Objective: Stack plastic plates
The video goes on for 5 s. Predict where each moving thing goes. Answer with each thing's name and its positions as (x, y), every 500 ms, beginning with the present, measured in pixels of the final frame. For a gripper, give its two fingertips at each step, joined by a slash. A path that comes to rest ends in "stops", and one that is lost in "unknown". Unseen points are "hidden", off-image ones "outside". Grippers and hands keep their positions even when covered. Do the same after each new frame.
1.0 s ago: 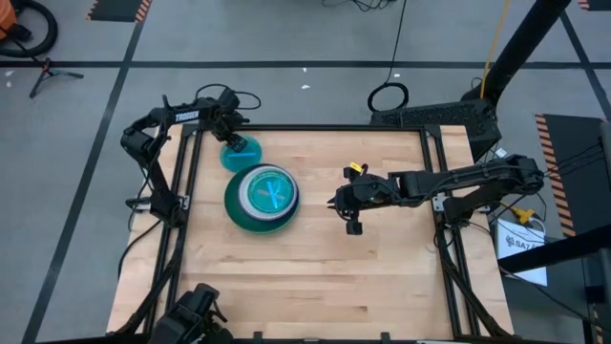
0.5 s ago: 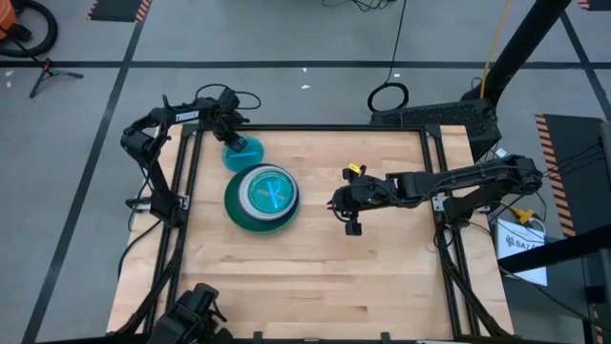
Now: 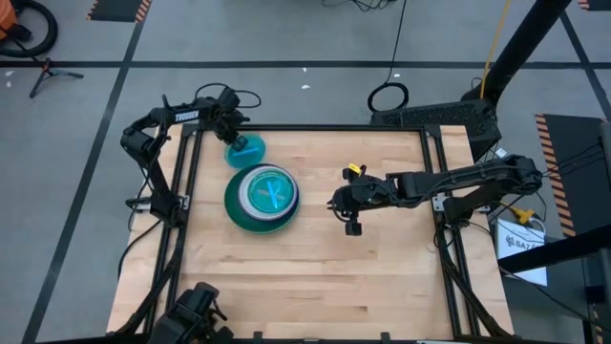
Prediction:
translucent teal plastic plate: (244, 151) (246, 139) (252, 138) (266, 154) (277, 171) (271, 184) (270, 191) stops
robot's left gripper: (232, 142)/(232, 142) (232, 132)/(232, 132) (237, 113)/(237, 113) (251, 109)/(251, 109) (269, 154)/(269, 155) (264, 162)/(264, 162) (264, 159)/(266, 164) (266, 178)/(267, 183) (250, 188)/(250, 194) (238, 181)/(239, 186) (244, 192)/(244, 197)
robot's right gripper: (327, 207)/(327, 204) (327, 207)/(327, 204) (327, 207)/(327, 204) (328, 207)/(328, 204) (329, 208)/(329, 205) (331, 214)/(331, 210) (331, 215)/(330, 212) (346, 219)/(346, 215) (355, 212)/(355, 209) (376, 203)/(376, 200) (384, 201)/(384, 198)

